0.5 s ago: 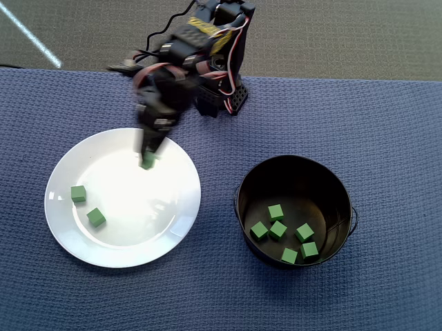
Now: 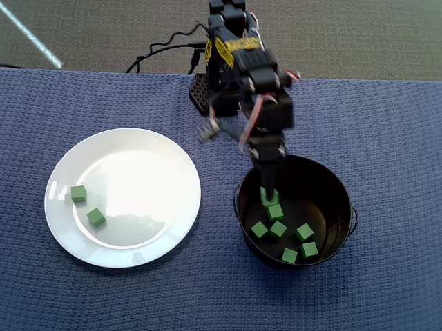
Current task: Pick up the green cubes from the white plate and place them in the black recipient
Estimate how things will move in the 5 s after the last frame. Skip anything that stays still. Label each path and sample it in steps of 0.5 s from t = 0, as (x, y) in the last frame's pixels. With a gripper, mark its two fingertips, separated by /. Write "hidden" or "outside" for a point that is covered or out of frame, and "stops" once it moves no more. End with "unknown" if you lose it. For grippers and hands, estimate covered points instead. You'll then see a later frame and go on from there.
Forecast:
green cube: (269, 197) (281, 198) (292, 200) stops
green cube: (96, 217) (96, 217) (96, 217) (96, 217) (96, 217) (97, 217) (98, 216) (100, 215) (103, 208) (172, 192) (228, 200)
green cube: (305, 232) (309, 233) (314, 233) stops
gripper: (267, 194)/(268, 195) (293, 198)/(303, 212) (195, 185)/(188, 195) (104, 181)/(94, 183) (95, 203)/(85, 206) (101, 213)/(90, 218) (105, 213)/(93, 220) (102, 212)/(94, 216) (103, 208)/(100, 210) (159, 191)/(157, 192) (279, 196)/(280, 197)

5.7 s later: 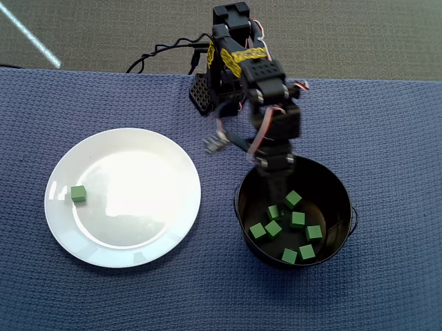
green cube: (78, 194) (78, 194) (78, 194) (78, 194) (78, 194) (78, 194) (77, 192) hidden hidden (274, 207) (275, 245)
gripper: (272, 200)/(279, 215) (161, 185)/(160, 186) (112, 184)/(111, 184) (92, 182)/(87, 195) (77, 182)/(74, 194) (77, 187)/(75, 197) (73, 187)/(73, 189) (113, 176)/(112, 177) (247, 184)/(248, 186) (270, 199)/(274, 207) (259, 179)/(261, 186)

